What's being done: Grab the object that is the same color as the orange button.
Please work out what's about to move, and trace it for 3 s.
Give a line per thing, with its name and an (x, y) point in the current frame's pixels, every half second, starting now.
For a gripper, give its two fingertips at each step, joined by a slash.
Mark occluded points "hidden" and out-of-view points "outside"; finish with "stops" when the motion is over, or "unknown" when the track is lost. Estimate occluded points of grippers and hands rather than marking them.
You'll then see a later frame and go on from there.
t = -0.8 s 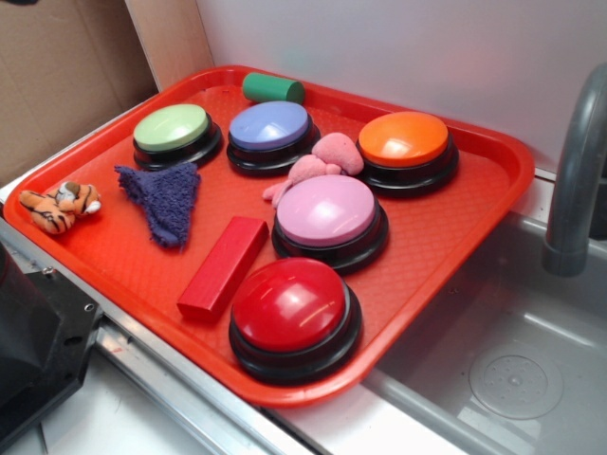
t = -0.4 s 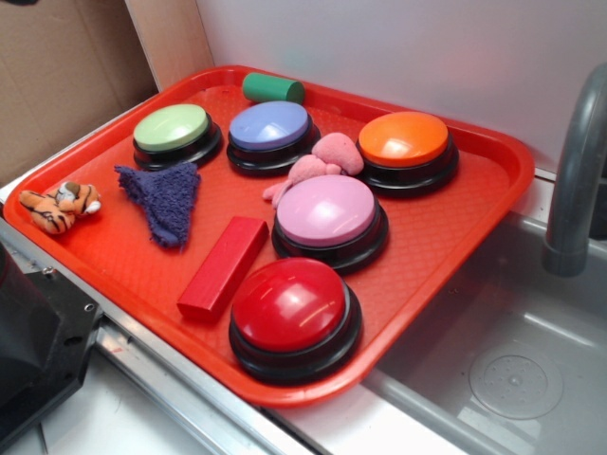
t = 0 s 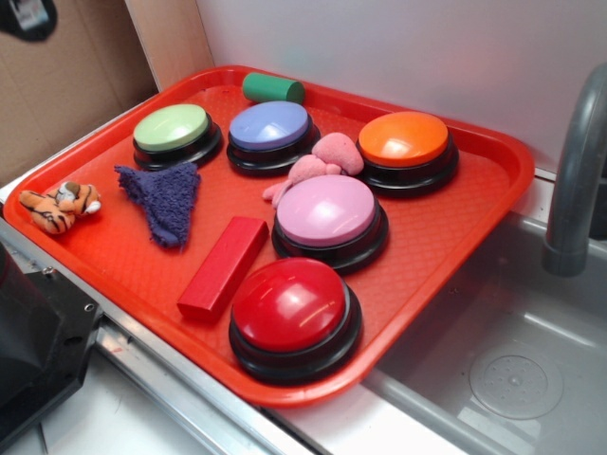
orange plush tiger: (60, 207) (58, 207) (57, 207) (55, 208) (62, 165) (71, 112) (76, 80)
robot's right gripper: outside/(42, 39) (36, 100)/(74, 123) (50, 161)/(82, 185) (68, 205)/(96, 231) (62, 208)/(88, 223) (53, 147)/(85, 155) (123, 81)/(152, 92)

